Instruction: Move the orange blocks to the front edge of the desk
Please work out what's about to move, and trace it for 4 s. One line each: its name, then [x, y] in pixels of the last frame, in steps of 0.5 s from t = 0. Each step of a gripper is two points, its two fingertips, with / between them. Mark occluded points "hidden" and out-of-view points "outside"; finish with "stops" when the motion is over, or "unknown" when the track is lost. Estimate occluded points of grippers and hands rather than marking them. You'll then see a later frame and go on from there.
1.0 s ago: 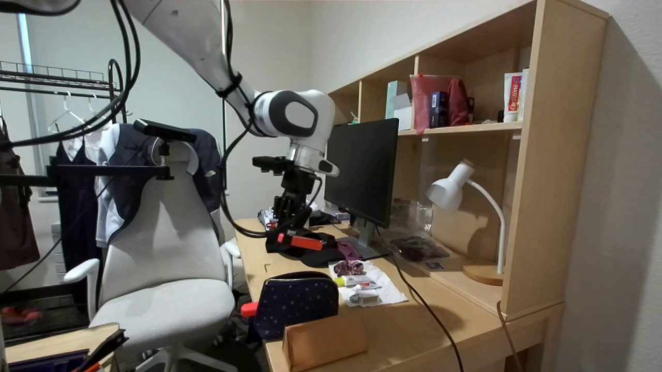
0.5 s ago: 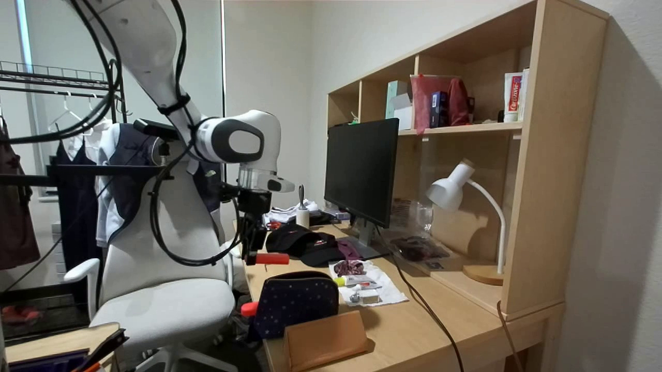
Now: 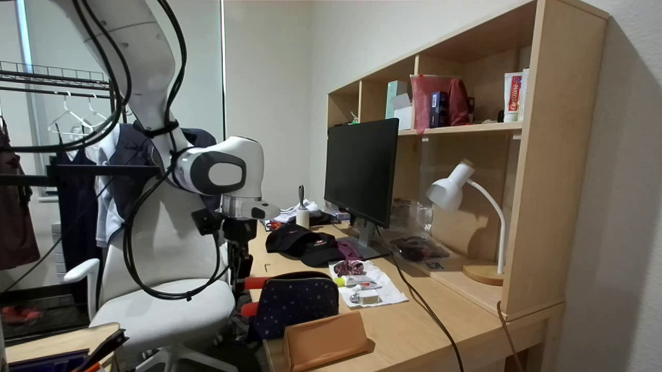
orange rectangular block: [258, 283] [255, 294] [256, 298] stops
gripper: [239, 290]/[235, 284] [242, 302]/[238, 295] [241, 306]/[237, 299] [243, 307]/[240, 300] [245, 310]/[239, 302] [249, 313]/[237, 298] [247, 285]/[232, 270] [255, 244]/[237, 234] [293, 238]/[276, 226]

